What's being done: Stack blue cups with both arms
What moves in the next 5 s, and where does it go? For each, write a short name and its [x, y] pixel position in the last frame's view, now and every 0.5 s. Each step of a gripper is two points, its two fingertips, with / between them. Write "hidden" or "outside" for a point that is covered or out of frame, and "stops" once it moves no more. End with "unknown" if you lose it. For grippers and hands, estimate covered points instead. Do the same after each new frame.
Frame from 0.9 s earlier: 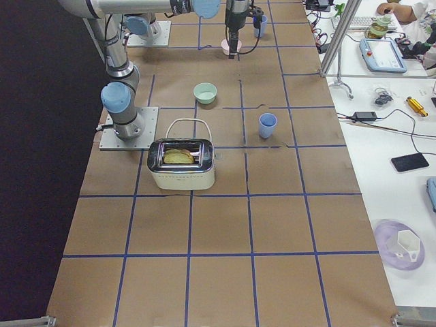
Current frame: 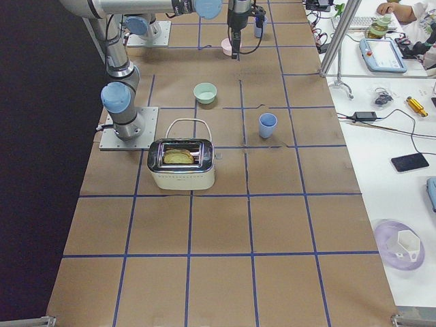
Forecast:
blue cup: [268, 125] [268, 125] [268, 125] [268, 125] [268, 125] [268, 126] [267, 126] [264, 113] [260, 98] [256, 85] [255, 85]
right gripper: [234, 59]/[236, 57] [248, 75]/[251, 71] [261, 90]/[263, 86] [265, 109]/[267, 104] [270, 127]/[272, 123] [272, 138]/[274, 134] [269, 134]/[271, 132] [266, 120]/[268, 117] [263, 104]/[265, 102] [259, 89]/[261, 87] [258, 91]/[260, 89]

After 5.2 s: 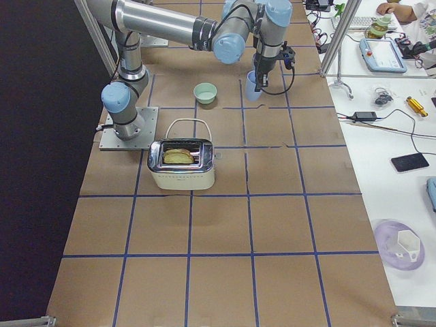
blue cup: [254, 86] [256, 78] [258, 71] [259, 64] stops
blue cup: hidden hidden hidden hidden [268, 41] [267, 44] [265, 49] [263, 54] [260, 56] stops
right gripper: [258, 91]/[260, 89] [259, 83]/[261, 80] [261, 74]/[263, 72] [263, 64]/[265, 62] [266, 48]/[268, 46] [266, 47]/[268, 45] [265, 51]/[266, 49] [263, 55]/[265, 53] [266, 52]/[267, 49] [262, 52]/[264, 49] [247, 57]/[249, 54]

